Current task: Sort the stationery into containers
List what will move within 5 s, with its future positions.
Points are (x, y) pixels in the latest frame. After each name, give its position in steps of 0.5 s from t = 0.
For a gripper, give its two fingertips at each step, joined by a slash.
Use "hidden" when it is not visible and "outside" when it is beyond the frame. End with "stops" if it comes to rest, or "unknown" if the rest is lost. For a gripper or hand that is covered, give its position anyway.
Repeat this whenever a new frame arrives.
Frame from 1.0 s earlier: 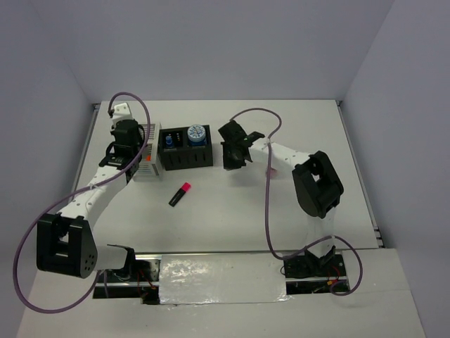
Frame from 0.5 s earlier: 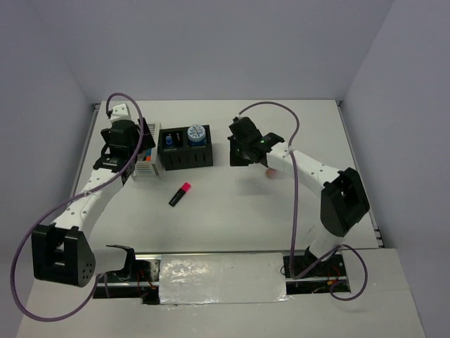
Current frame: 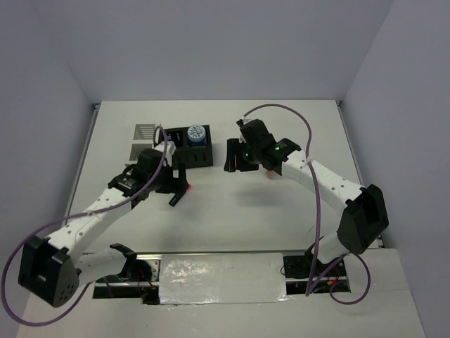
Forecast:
black highlighter with pink cap: (180, 194) (180, 194) (180, 194) (189, 203) (199, 193) (205, 190) (205, 184) (173, 142) (153, 134) hidden hidden
robot's left gripper: (165, 183)/(187, 185) (165, 198)/(187, 199) (165, 198)/(183, 199) (184, 202)/(190, 203) (195, 199)/(200, 199) (202, 194)/(207, 195) (198, 190)/(210, 193) (134, 164)/(160, 152) (113, 146)/(142, 134) (116, 148)/(145, 139) (120, 149)/(149, 142)
robot's right gripper: (225, 169)/(239, 168) (228, 175)/(241, 174) (231, 179)/(244, 177) (227, 179)/(240, 177) (215, 175)/(228, 176) (198, 178)/(211, 179) (202, 176)/(205, 176) (168, 116)/(172, 116) (147, 126)/(150, 125) (137, 135)/(140, 134) (131, 130)/(153, 122)

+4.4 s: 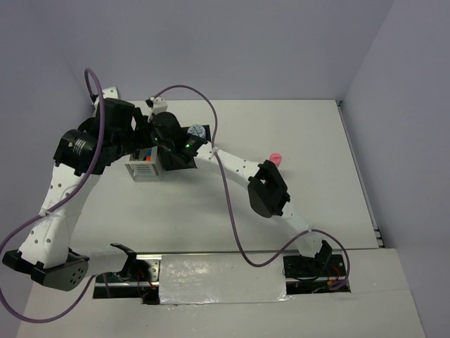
clear tube with pink lid: (274, 165) (274, 165) (274, 165) (274, 165) (262, 148) (249, 130) (228, 106) (181, 105) (149, 120) (144, 127) (145, 129)
robot's left gripper: (116, 147)/(145, 138) (118, 151)/(148, 144) (173, 147)/(198, 148) (256, 149)/(275, 160) (265, 155)/(283, 166) (274, 159)/(283, 165) (216, 90)/(230, 92) (141, 98)/(155, 95) (132, 109)/(145, 105) (131, 117)/(145, 114) (119, 120)/(144, 113)
robot's right gripper: (135, 135)/(138, 134) (129, 136)/(150, 129) (271, 63)/(299, 73) (298, 148)/(326, 156) (311, 147)/(340, 154) (300, 149)/(328, 154) (286, 143)/(311, 148) (269, 135)/(293, 138) (264, 134)/(287, 137) (262, 128)/(285, 131) (277, 127)/(303, 130)

